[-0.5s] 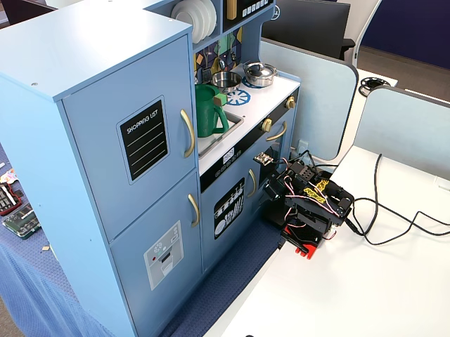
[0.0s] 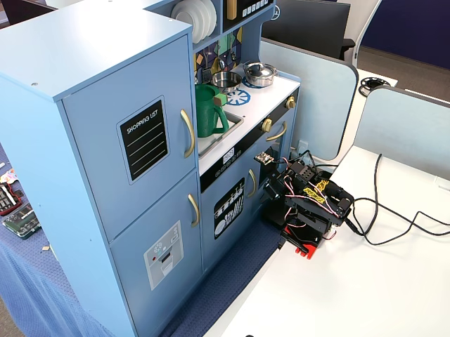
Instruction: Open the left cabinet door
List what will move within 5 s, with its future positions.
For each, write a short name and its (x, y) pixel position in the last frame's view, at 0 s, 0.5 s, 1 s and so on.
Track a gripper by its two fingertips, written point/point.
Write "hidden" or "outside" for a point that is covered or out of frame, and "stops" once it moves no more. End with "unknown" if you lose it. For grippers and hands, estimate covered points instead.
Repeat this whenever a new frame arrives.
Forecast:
blue cabinet door with shopping list: (139, 136) (139, 136) (139, 136) (139, 136) (140, 137) (144, 140) (154, 145) (153, 145) (155, 147) (164, 157) (166, 161)
gripper: (271, 200)/(269, 201) (241, 191)/(240, 191) (216, 176)/(216, 179) (203, 151)/(203, 155) (192, 135)/(191, 141) (190, 149)/(191, 156) (214, 151)/(217, 159) (223, 138)/(224, 145) (211, 144)/(211, 150) (220, 168)/(223, 174) (214, 156)/(215, 160)

